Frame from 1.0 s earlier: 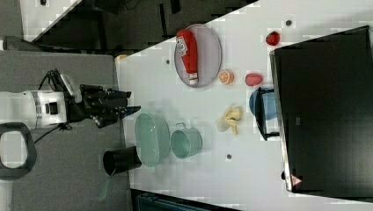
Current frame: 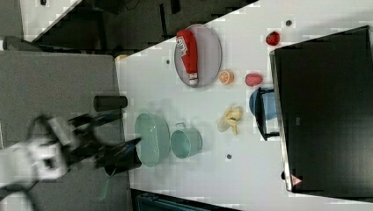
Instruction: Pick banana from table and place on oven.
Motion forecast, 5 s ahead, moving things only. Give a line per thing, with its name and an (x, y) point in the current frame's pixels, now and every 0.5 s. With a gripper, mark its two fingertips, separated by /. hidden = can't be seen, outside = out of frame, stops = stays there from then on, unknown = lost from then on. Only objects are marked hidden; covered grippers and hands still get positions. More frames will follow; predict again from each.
peeled toy banana: (230, 119) (230, 120) (229, 120) (229, 121) (210, 121) (181, 121) (152, 120) (124, 118) (199, 123) (283, 129) (299, 130)
black robot gripper: (124, 115)/(141, 139) (191, 114)/(205, 135) (205, 117)/(218, 134) (219, 120)/(232, 134) (205, 121)/(218, 133) (176, 122)/(189, 132) (147, 122)/(159, 131) (119, 121)/(133, 129) (196, 126)/(208, 136) (271, 132)/(282, 143) (239, 126)/(255, 142)

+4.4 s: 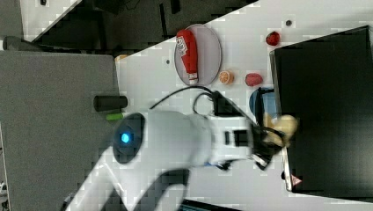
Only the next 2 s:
peeled toy banana: (280, 129) (296, 130) (311, 130) (325, 130) (325, 130)
black robot gripper: (277, 133)/(288, 143) (245, 127)/(260, 143) (213, 122)/(232, 142) (178, 118)/(200, 142) (115, 129)/(132, 154)

